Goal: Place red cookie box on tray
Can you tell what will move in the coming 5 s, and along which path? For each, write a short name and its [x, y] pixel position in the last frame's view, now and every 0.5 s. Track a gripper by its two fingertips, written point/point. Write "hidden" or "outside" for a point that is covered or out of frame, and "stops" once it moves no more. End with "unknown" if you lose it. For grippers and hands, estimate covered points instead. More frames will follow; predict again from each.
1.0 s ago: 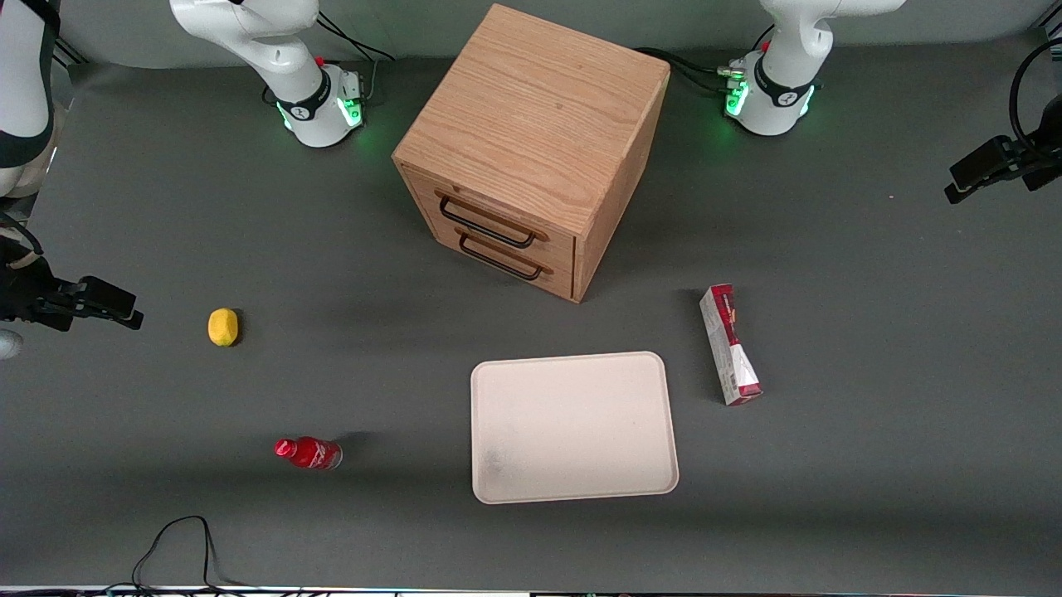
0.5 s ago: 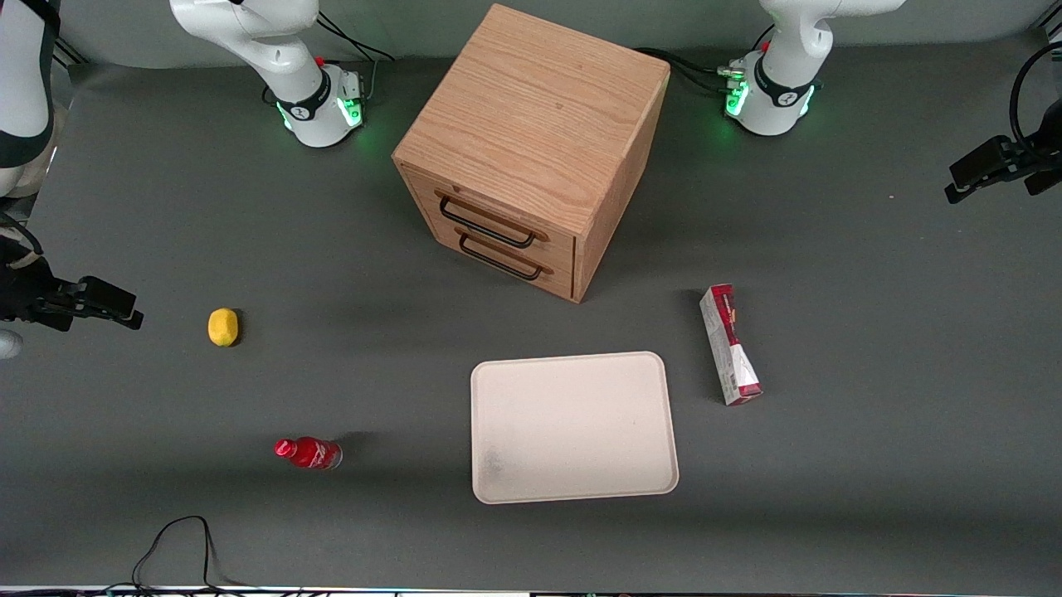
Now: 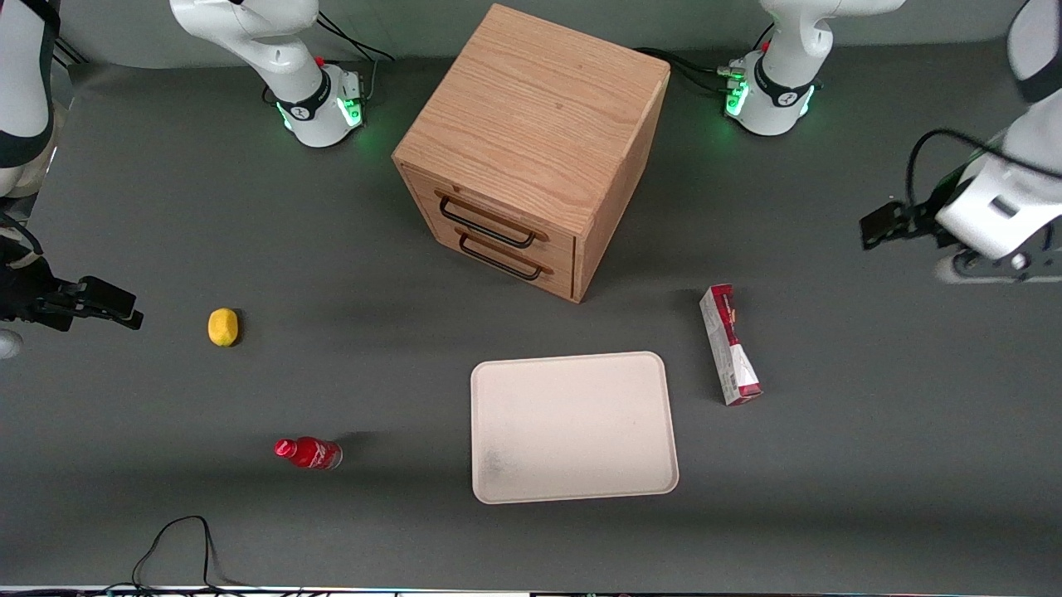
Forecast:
red cookie box: [730, 343] [730, 343] [730, 343] [730, 343] [737, 348] [715, 366] [689, 387] [666, 406] [659, 413] stops
gripper: [868, 243]/[936, 240] [766, 330]/[823, 321] [723, 350]/[770, 339] [709, 345]/[747, 337] [730, 343]/[735, 342] [757, 369]/[760, 368] [725, 396]/[729, 396] [653, 401]/[657, 400] [648, 411]/[651, 411] [632, 422]/[670, 418] [715, 416]/[771, 407]

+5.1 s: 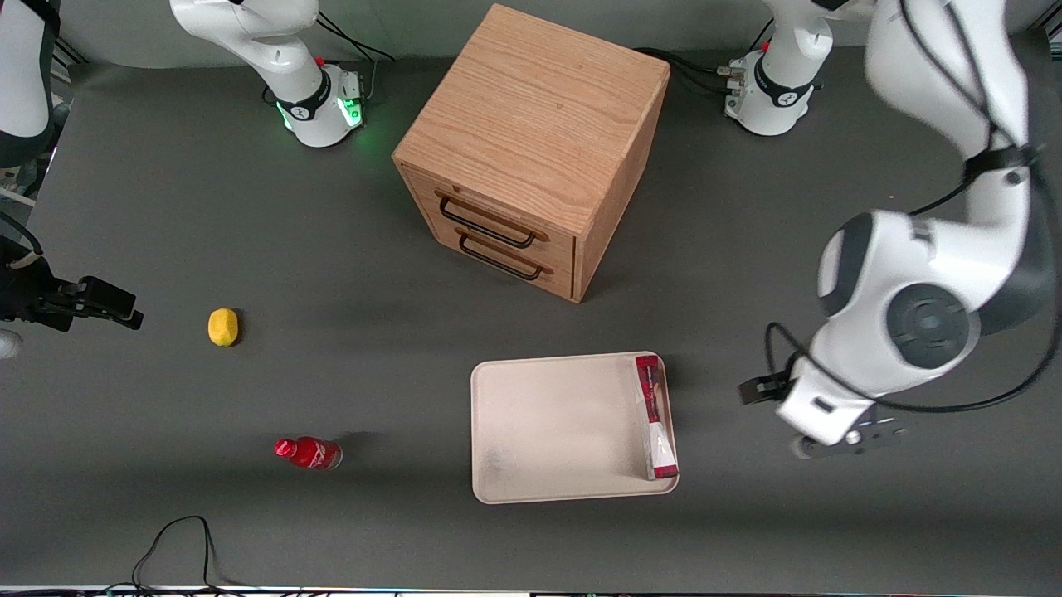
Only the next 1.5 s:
gripper: [755, 396]/[813, 385] [865, 310]/[932, 301] [911, 216]/[983, 209] [904, 223]/[972, 220]

